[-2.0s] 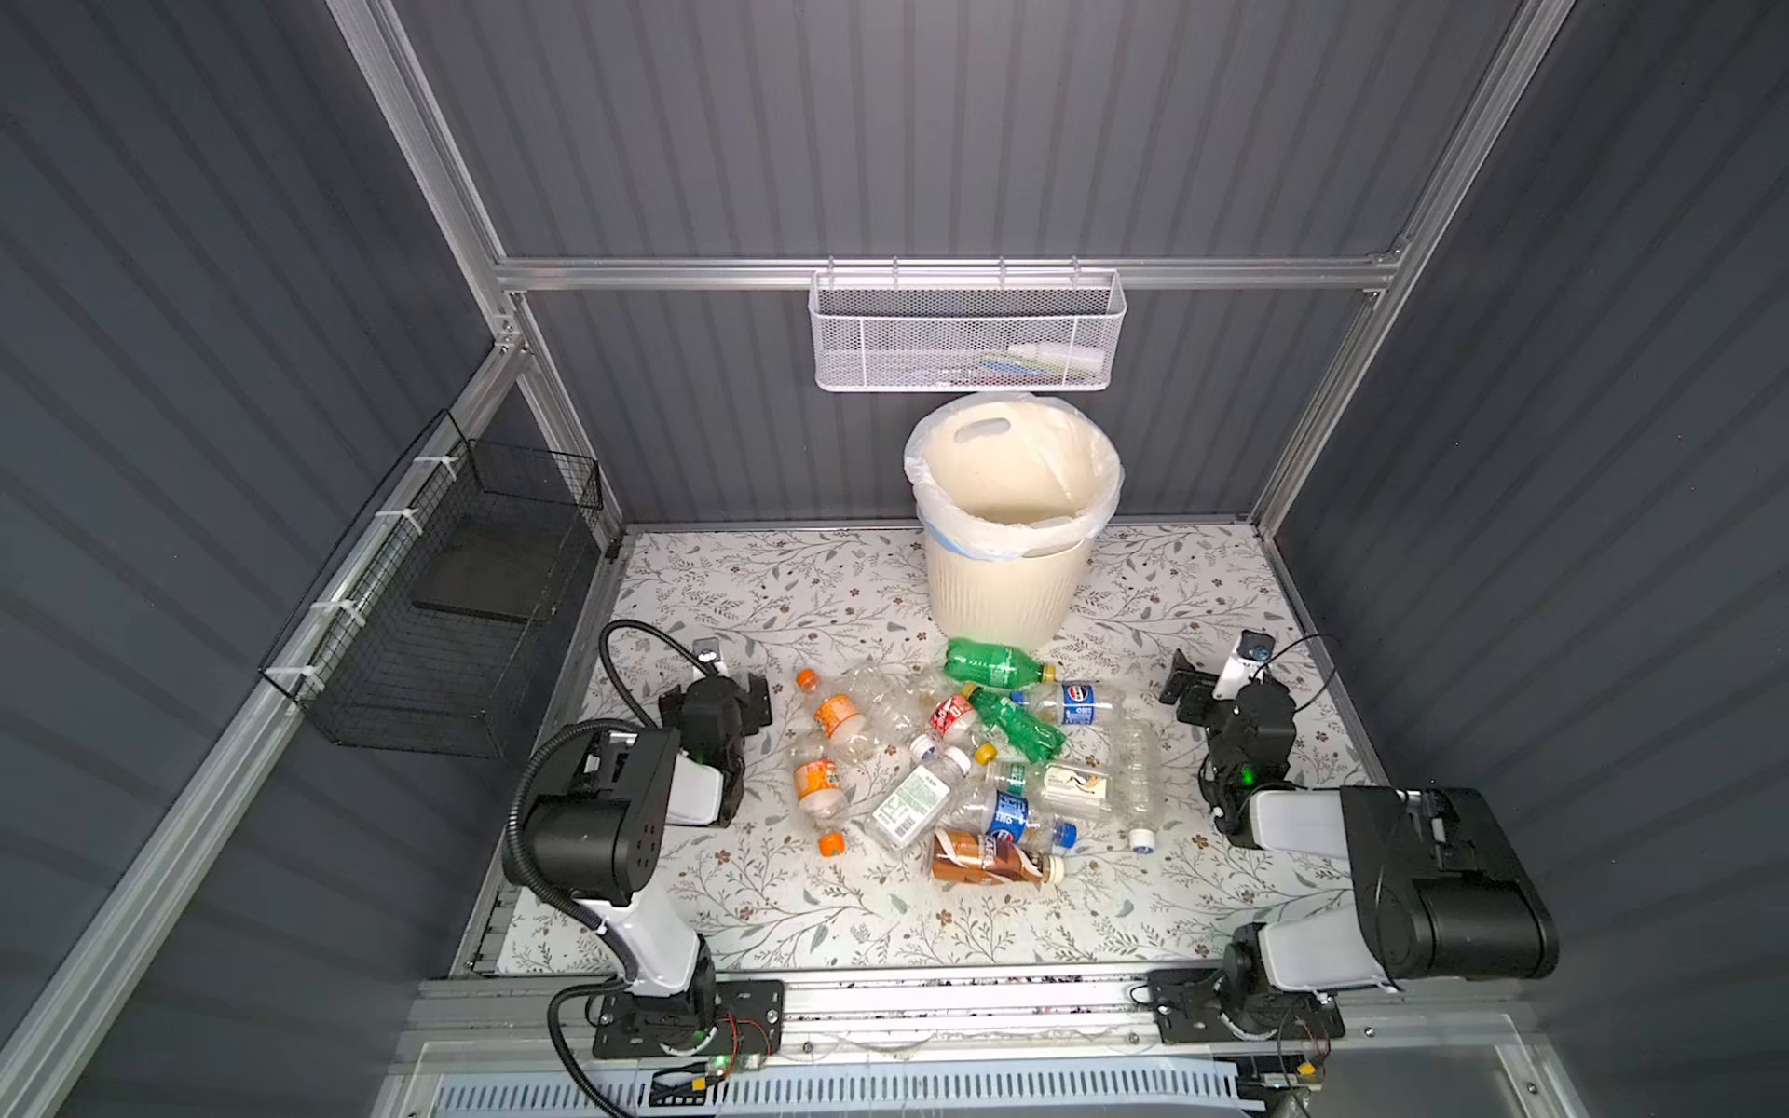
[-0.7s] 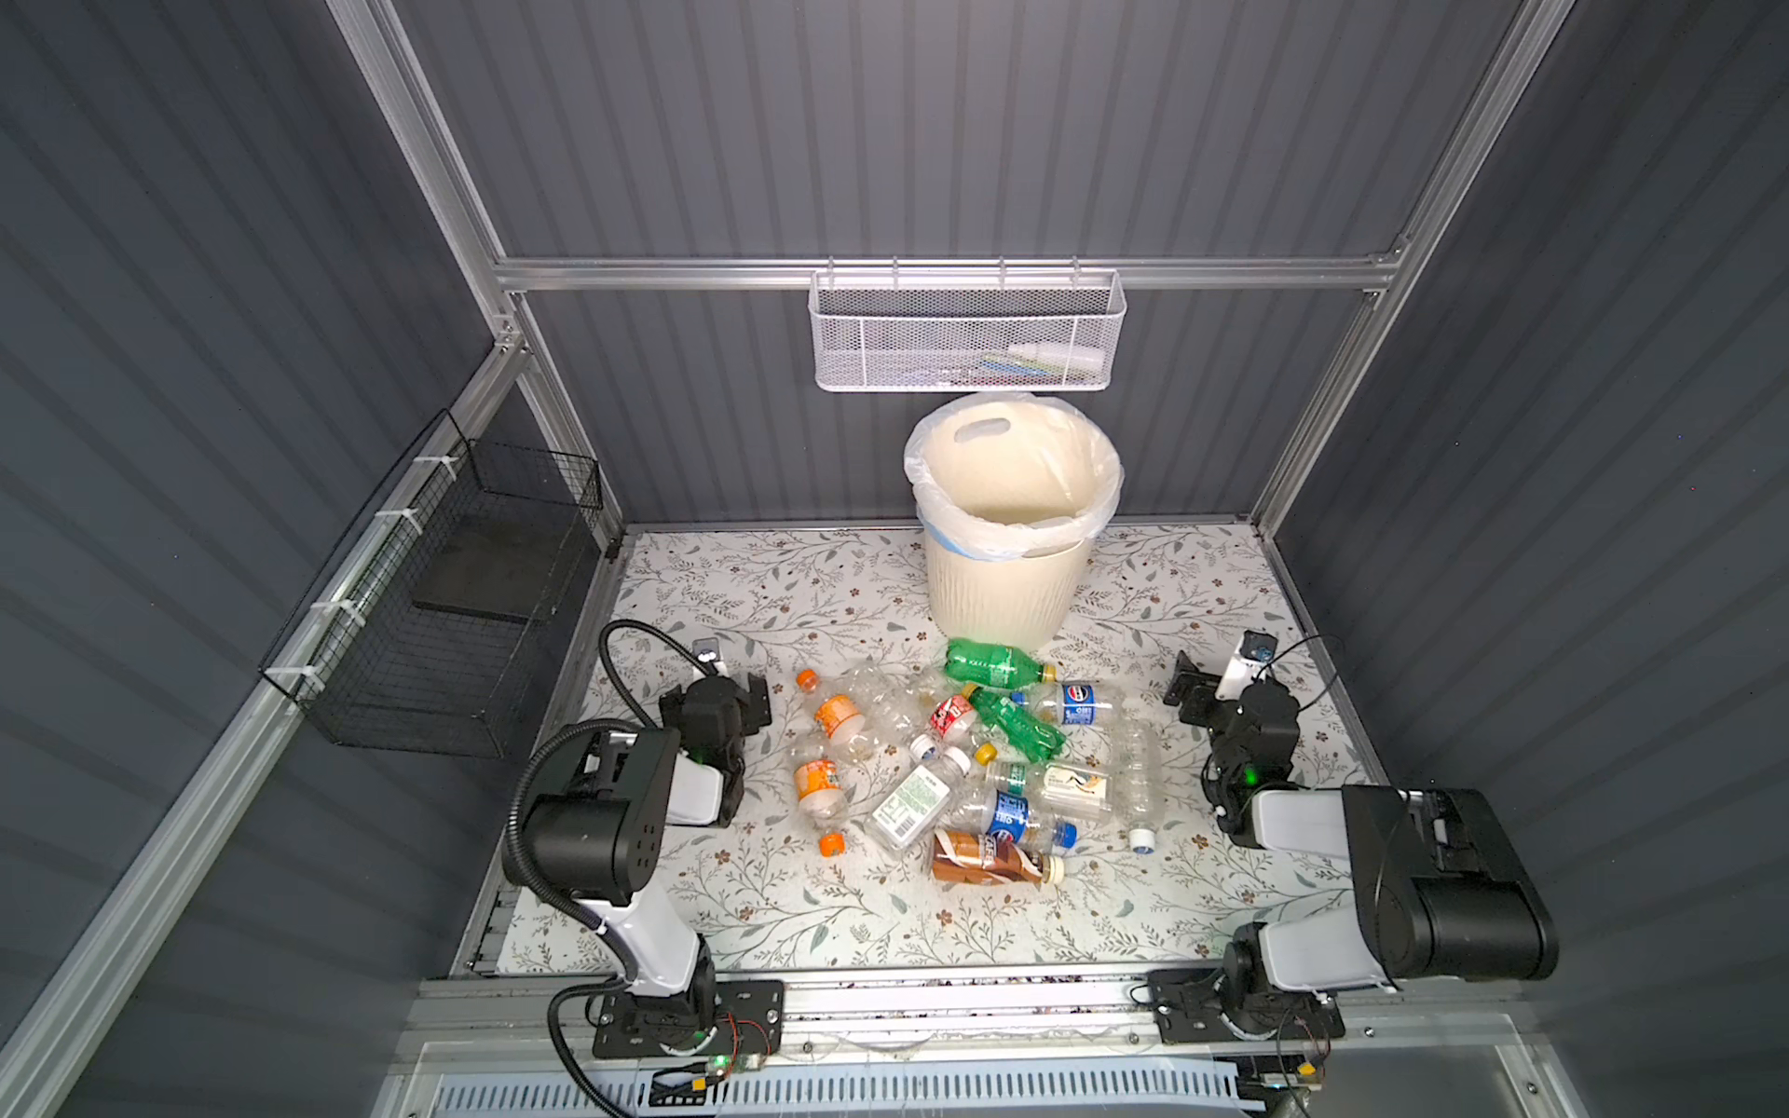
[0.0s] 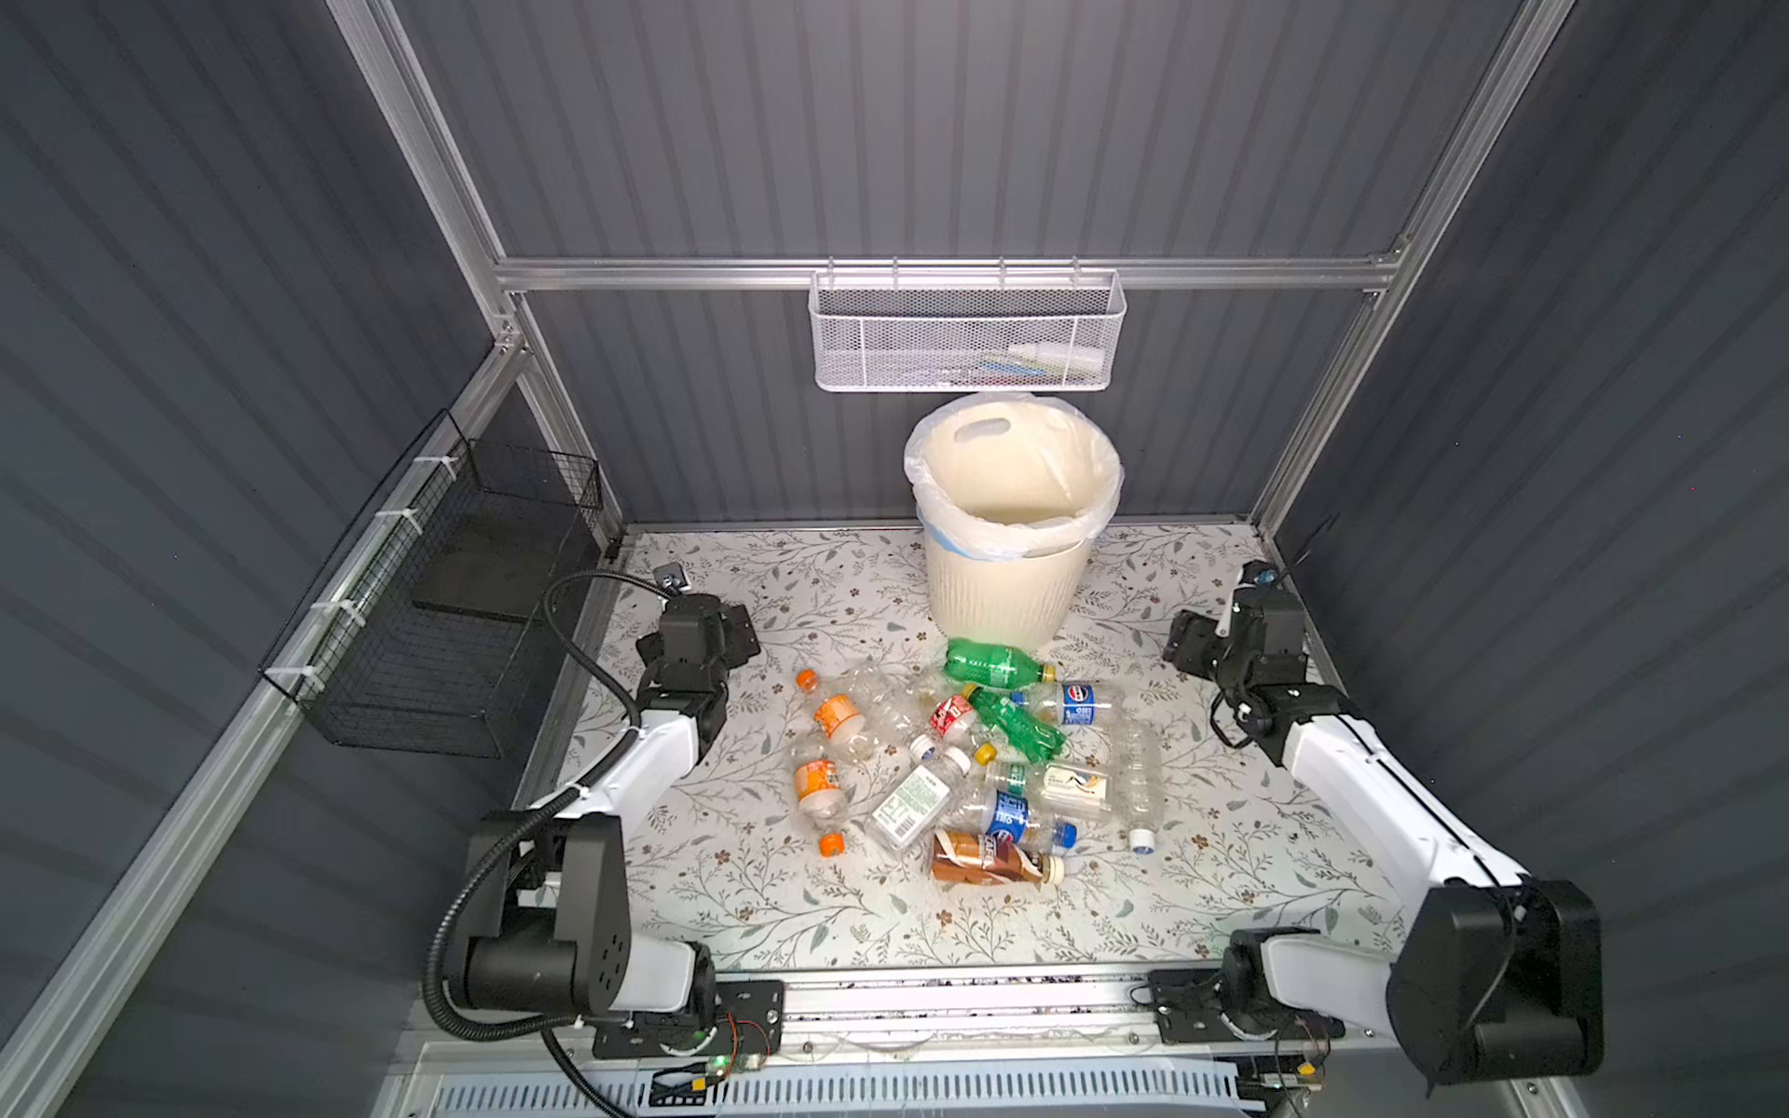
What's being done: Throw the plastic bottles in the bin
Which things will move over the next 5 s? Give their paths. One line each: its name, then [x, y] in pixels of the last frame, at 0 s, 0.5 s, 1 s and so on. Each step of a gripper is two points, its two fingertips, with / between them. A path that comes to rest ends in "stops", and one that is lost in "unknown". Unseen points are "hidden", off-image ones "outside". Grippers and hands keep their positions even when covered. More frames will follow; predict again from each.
clear bottle with white cap: [1135, 780] [1135, 780] [1135, 780] [1135, 777] [1168, 762] [1218, 730] [1302, 526] [1009, 453] hidden hidden hidden
brown bottle: [992, 861] [992, 861] [992, 861] [992, 861] [992, 861] [992, 861] [992, 861] [992, 864] [993, 879] [995, 905] [995, 898]
left gripper: [738, 607]/[757, 643] [757, 623]/[777, 665] [765, 626]/[782, 668] [769, 626]/[788, 671] [772, 624]/[792, 669] [777, 623]/[796, 670] [782, 615]/[799, 663] [802, 667]/[814, 718] [807, 700]/[821, 750] [820, 725]/[831, 778] [828, 737]/[838, 788]
right gripper: [1180, 612]/[1163, 657] [1154, 693]/[1138, 741] [1128, 722]/[1114, 767] [1127, 724]/[1113, 766] [1160, 711]/[1146, 751] [1204, 684]/[1193, 726] [1288, 510]/[1272, 578] [1086, 359]/[1108, 414] [1179, 420]/[1189, 469] [1188, 506]/[1174, 545] [1148, 572]/[1155, 610]

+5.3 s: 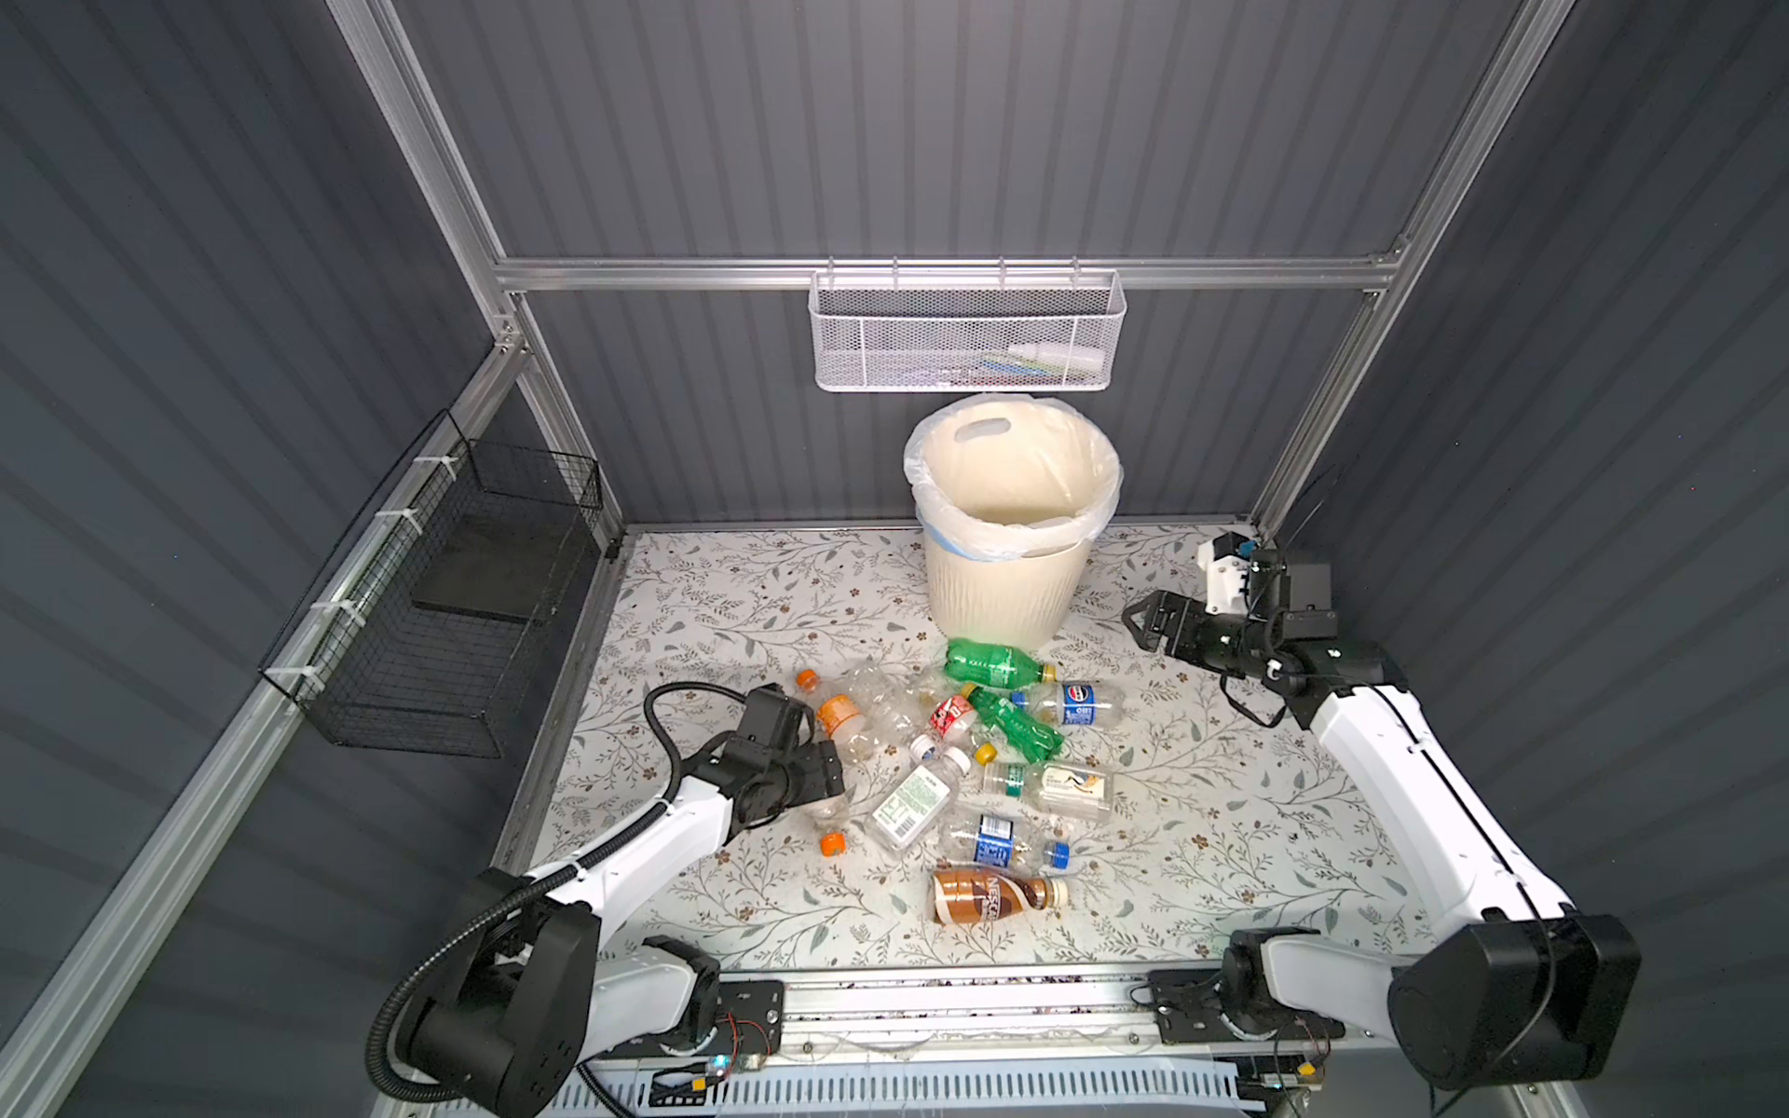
orange-label bottle: [819, 788] [803, 796] [786, 787] [764, 738] [837, 484] hidden hidden hidden hidden hidden hidden
left gripper: [833, 743]/[841, 794] [820, 758]/[828, 806] [806, 757]/[814, 802] [778, 714]/[790, 765] [861, 461]/[858, 529] [933, 440]/[925, 498] [859, 512]/[862, 564] [780, 573]/[794, 620] [775, 587]/[792, 634] stops
right gripper: [1124, 612]/[1143, 648] [1122, 616]/[1141, 653] [1121, 622]/[1138, 656] [1121, 627]/[1138, 661] [1117, 631]/[1136, 664] [1111, 644]/[1131, 677] [1095, 663]/[1107, 703] [1062, 704]/[1079, 749] [1011, 815]/[1045, 853] [969, 907]/[1016, 941] [963, 920]/[1013, 948]

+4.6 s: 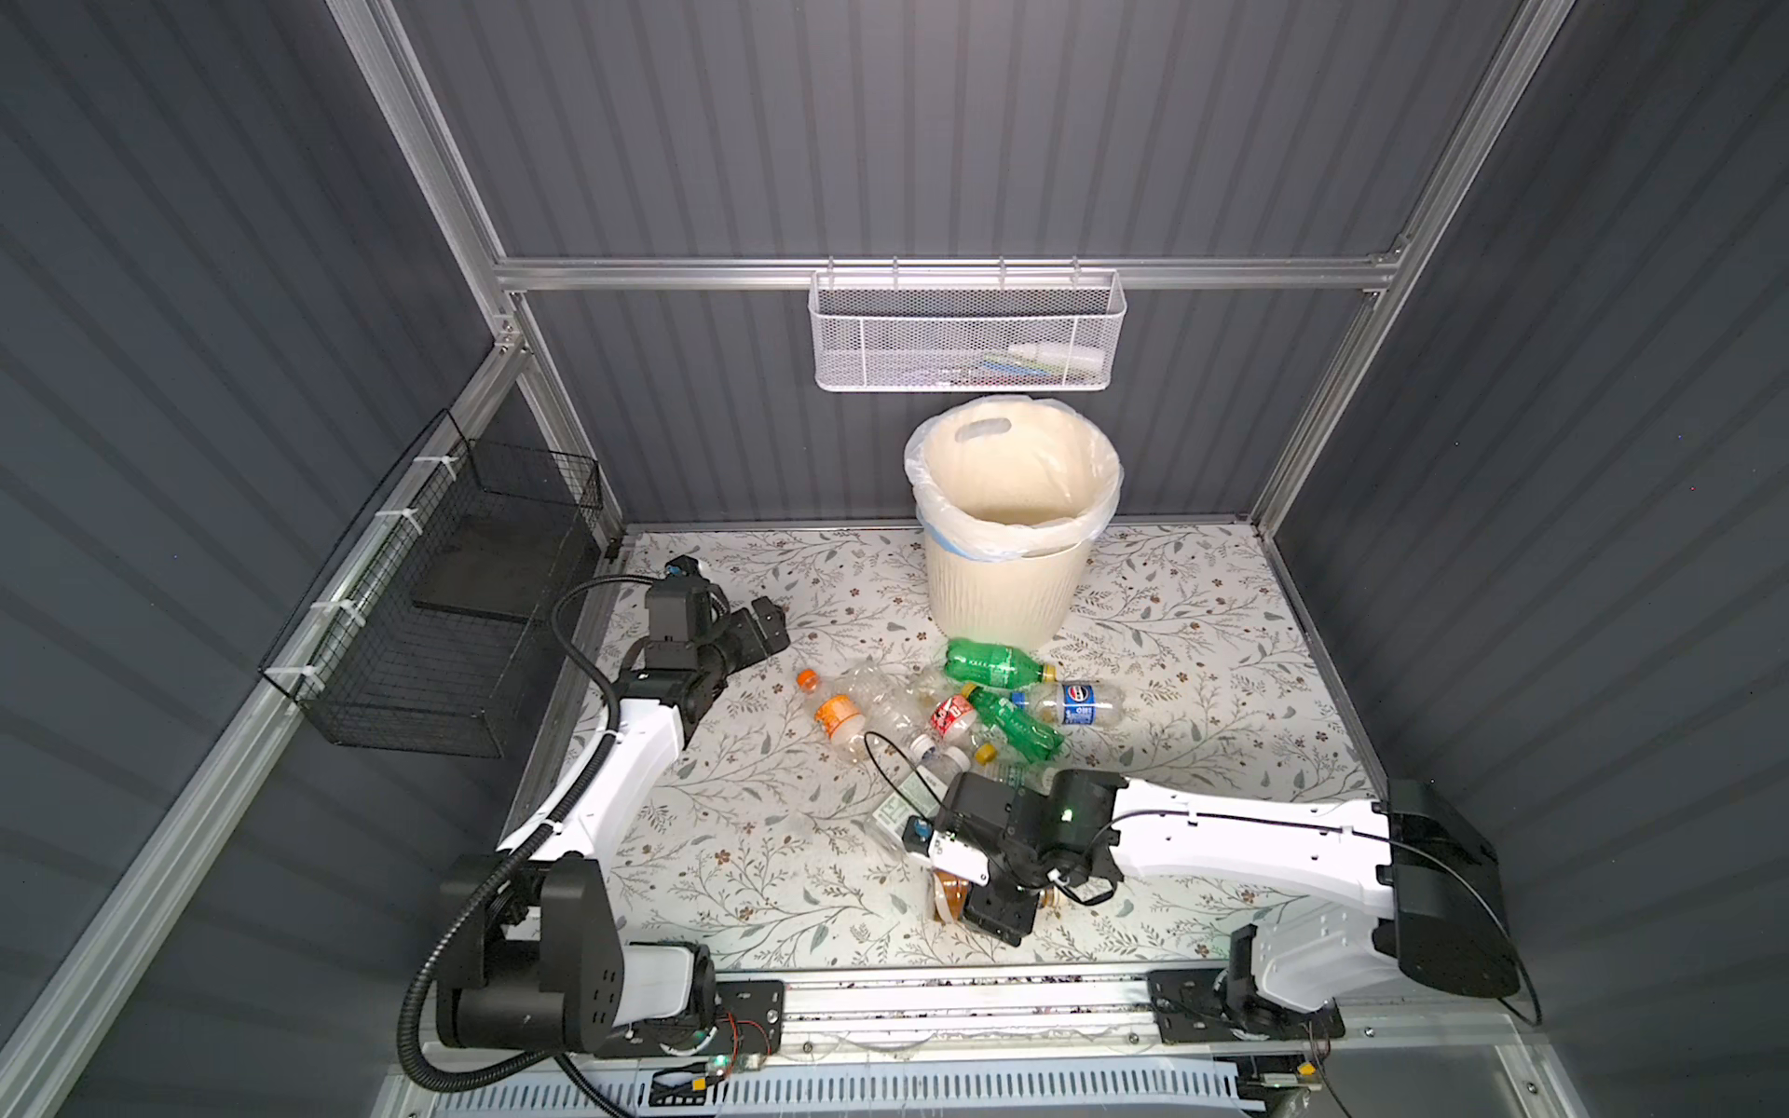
brown bottle: [995, 894] [997, 901] [998, 903] [1000, 847] [1070, 736] [1157, 614] [1196, 394] [1006, 503] hidden hidden hidden
left gripper: [772, 598]/[788, 646] [772, 598]/[788, 646] [772, 598]/[788, 646] [774, 598]/[791, 646] [782, 612]/[799, 658] [792, 629]/[809, 674] [825, 662]/[836, 710] [819, 671]/[833, 718] [825, 676]/[839, 721] [837, 676]/[851, 718] [845, 678]/[859, 717]
right gripper: [967, 911]/[1015, 945] [963, 923]/[1012, 949] [964, 921]/[1014, 941] [976, 861]/[1021, 883] [1043, 746]/[1075, 792] [1124, 621]/[1140, 695] [1157, 400]/[1174, 489] [1059, 408]/[1071, 458] [1132, 428]/[1143, 481] [1172, 490]/[1175, 538] [1208, 546]/[1202, 588]

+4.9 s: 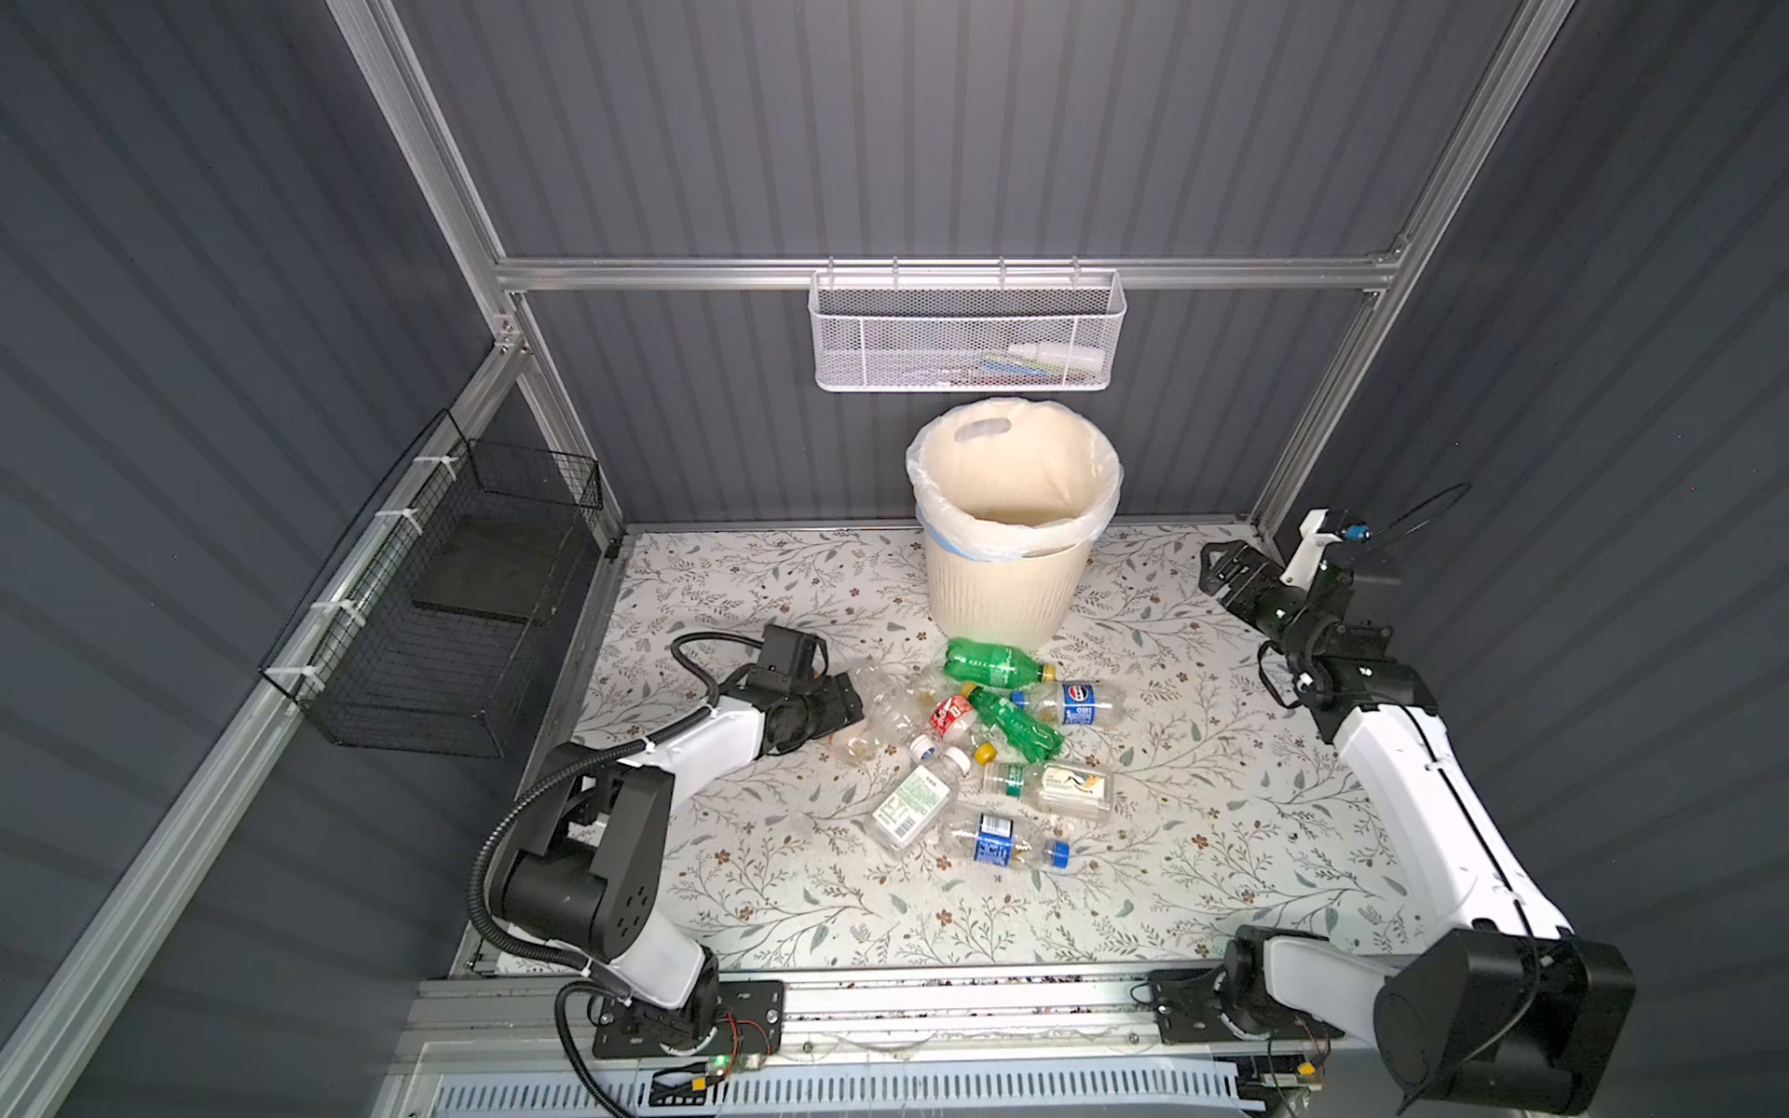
orange-label bottle: [839, 716] [824, 720] [812, 716] [798, 684] [801, 602] [856, 406] hidden [992, 511] stops
left gripper: [847, 676]/[861, 716] [835, 689]/[849, 728] [823, 688]/[837, 729] [812, 666]/[826, 710] [820, 597]/[827, 649] [884, 415]/[875, 485] [935, 415]/[920, 479] [872, 521]/[866, 576] [826, 591]/[829, 645] [819, 635]/[825, 689] [819, 647]/[825, 700]
right gripper: [1208, 545]/[1202, 587] [1208, 555]/[1204, 594] [1200, 573]/[1197, 610] [1172, 629]/[1172, 665] [1147, 649]/[1153, 683] [1140, 651]/[1148, 686] [1132, 661]/[1142, 697] [1090, 691]/[1107, 735] [1031, 766]/[1062, 807] [982, 839]/[1025, 871] [969, 854]/[1012, 884]

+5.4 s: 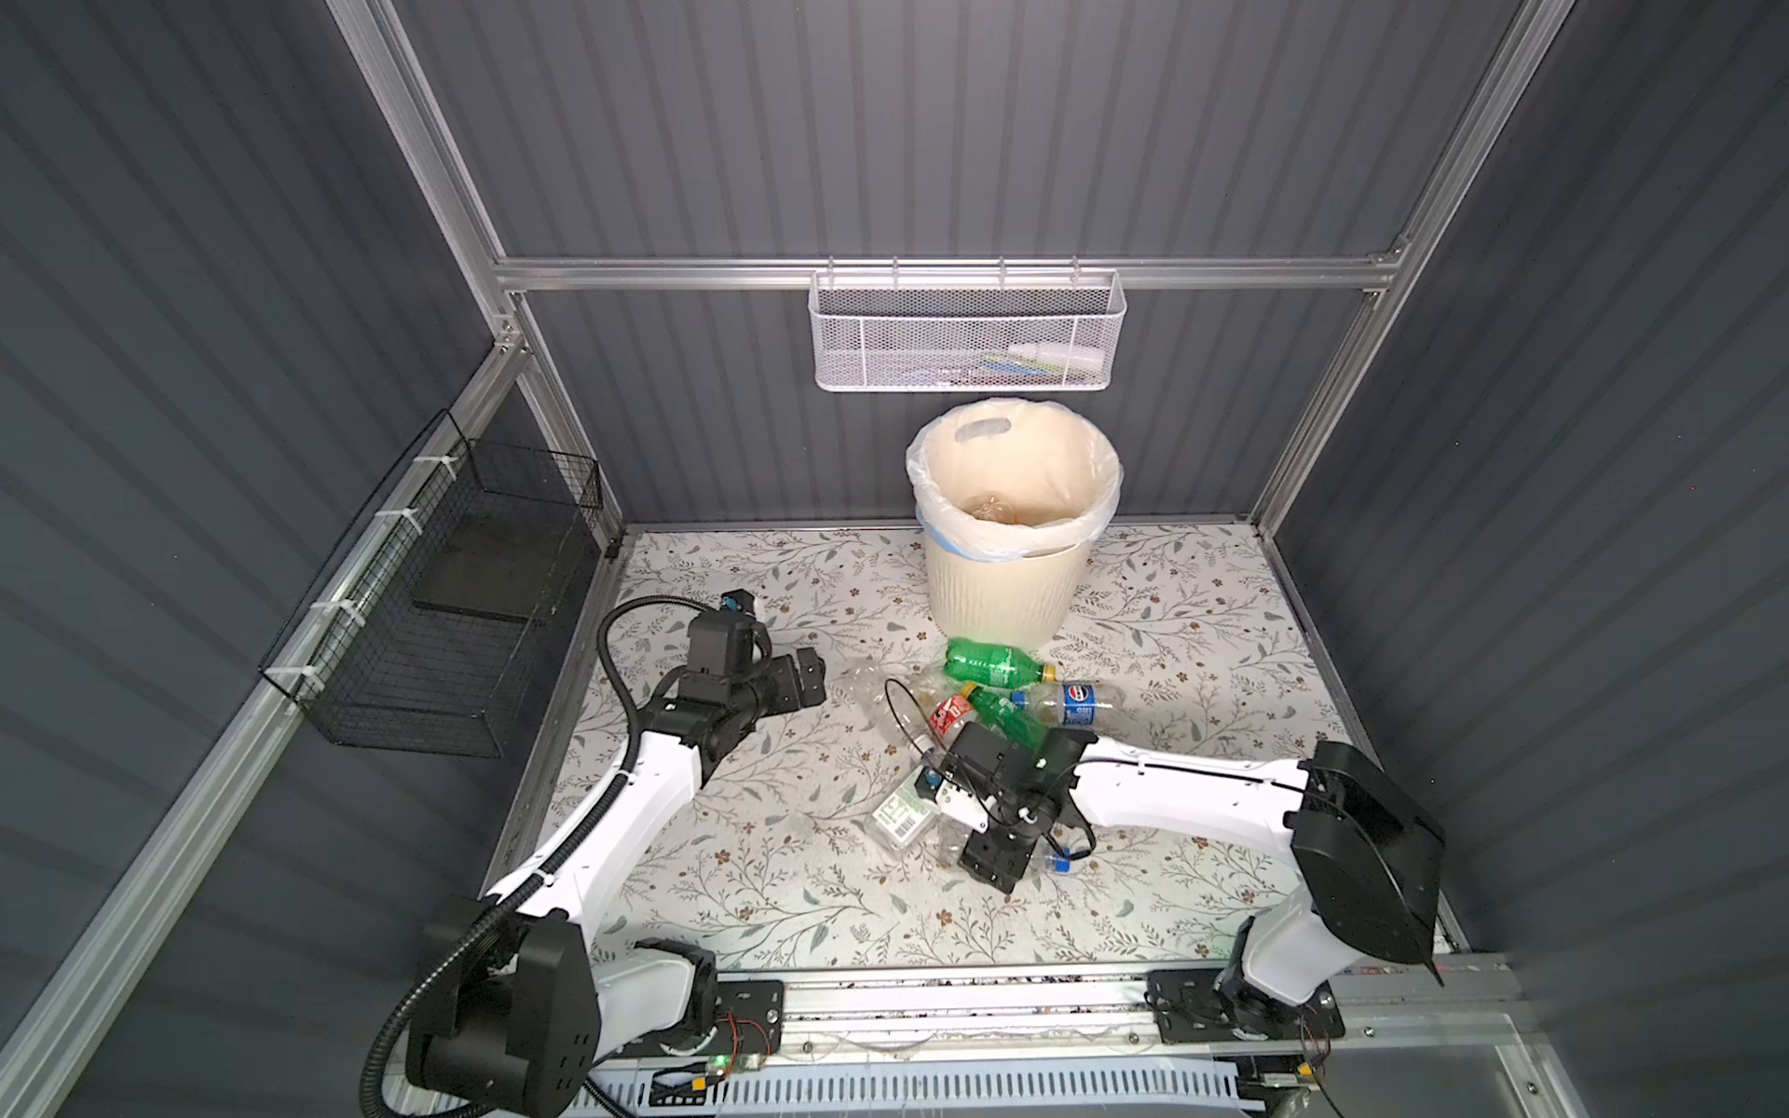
blue-label bottle with blue cap: [1001, 847] [1003, 858] [1006, 844] [1045, 758] [1101, 663] [1168, 575] [1123, 499] [1017, 492] hidden hidden hidden
left gripper: [819, 648]/[825, 702] [819, 651]/[825, 704] [819, 651]/[825, 704] [825, 651]/[830, 704] [833, 651]/[833, 702] [851, 659]/[843, 713] [882, 686]/[865, 743] [901, 724]/[880, 781] [921, 761]/[897, 814] [936, 791]/[908, 842] [944, 801]/[916, 849]
right gripper: [962, 861]/[1006, 892] [967, 866]/[1012, 894] [973, 852]/[1023, 880] [1020, 760]/[1065, 805] [1079, 663]/[1110, 735] [1132, 579]/[1153, 669] [1112, 476]/[1133, 555] [1090, 435]/[1110, 491] [1153, 486]/[1167, 542] [1175, 567]/[1181, 620] [1175, 634]/[1179, 680]

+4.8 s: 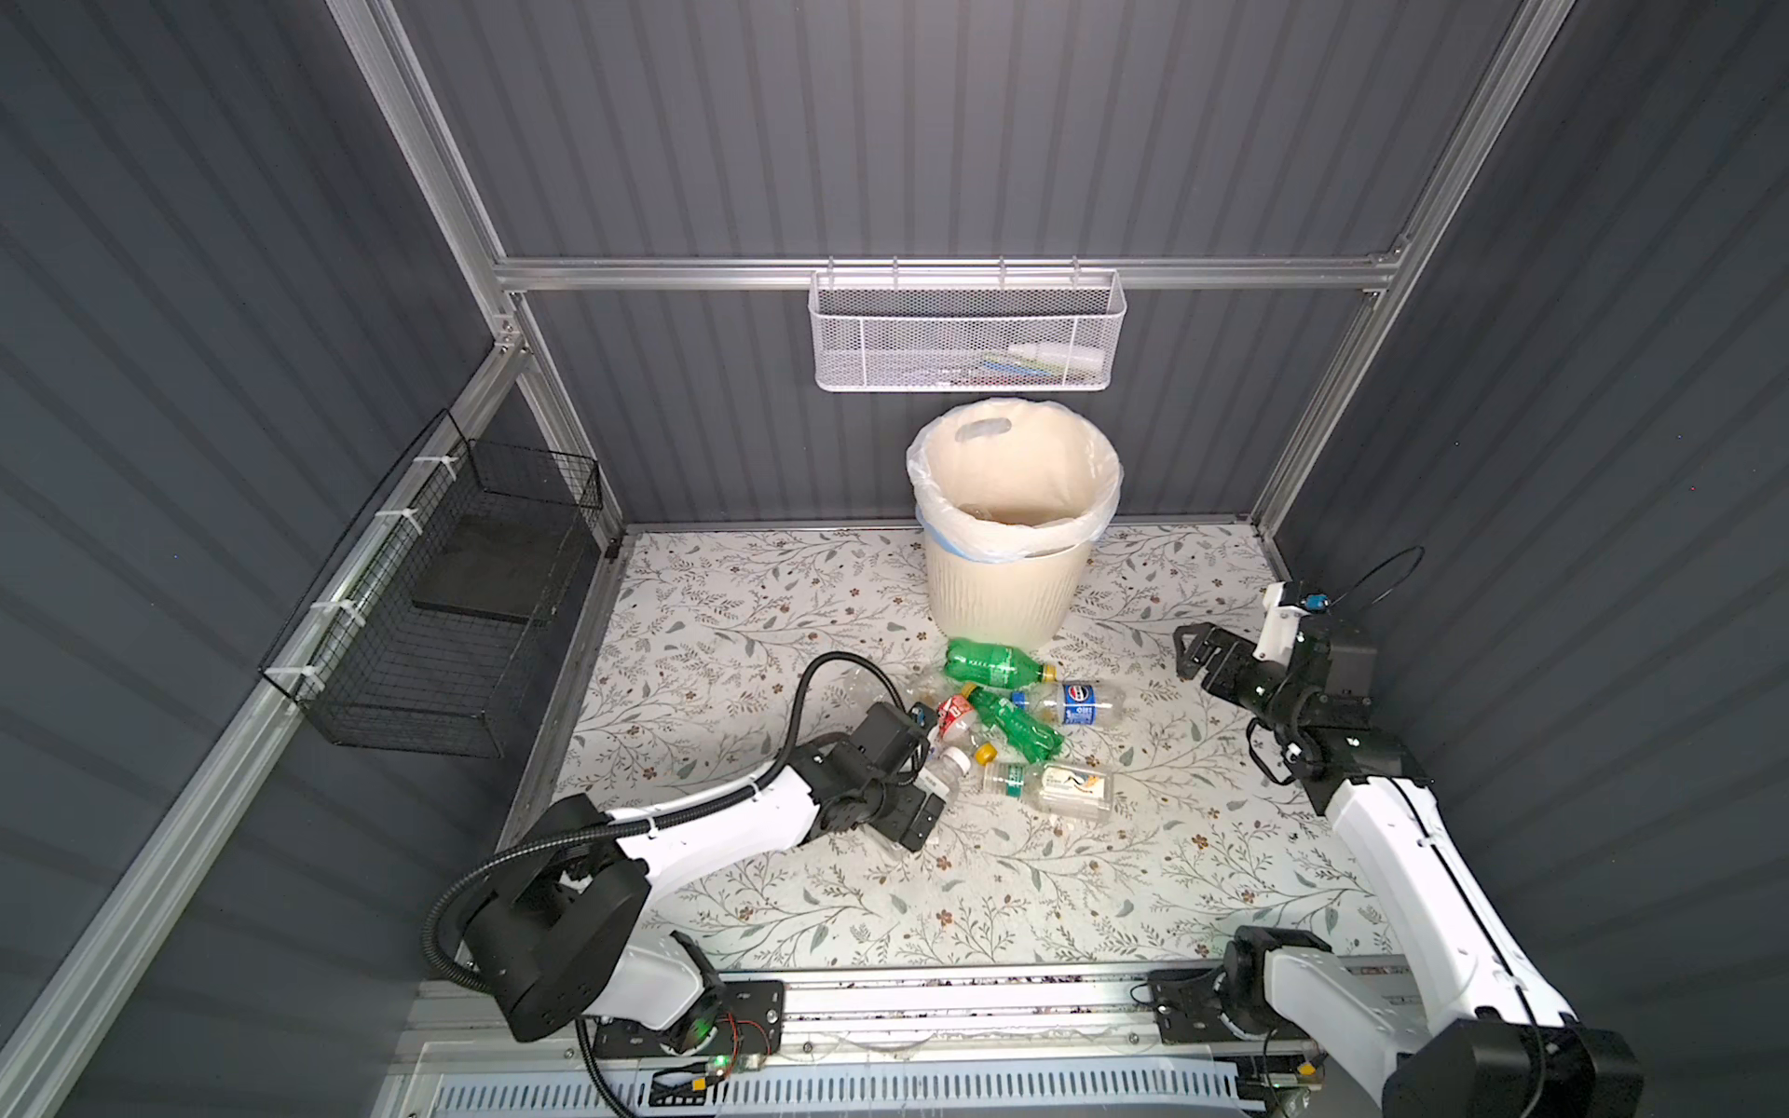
square white-label bottle: [914, 802] [914, 802] [911, 797] [906, 780] [892, 737] [869, 651] [880, 548] [1032, 481] [998, 523] stops
left gripper: [942, 802]/[914, 850] [947, 799]/[919, 846] [942, 794]/[914, 838] [936, 776]/[909, 824] [918, 742]/[893, 797] [891, 671]/[868, 746] [907, 562]/[882, 652] [1028, 408]/[1009, 472] [890, 488]/[891, 547] [833, 598]/[836, 654] [830, 604]/[833, 660]
right gripper: [1177, 629]/[1180, 676] [1171, 643]/[1177, 688] [1174, 646]/[1177, 688] [1170, 648]/[1173, 690] [1155, 650]/[1162, 690] [1120, 653]/[1128, 695] [1095, 652]/[1103, 694] [1080, 665]/[1092, 707] [1058, 707]/[1083, 751] [1031, 781]/[1068, 814] [1026, 797]/[1065, 827]

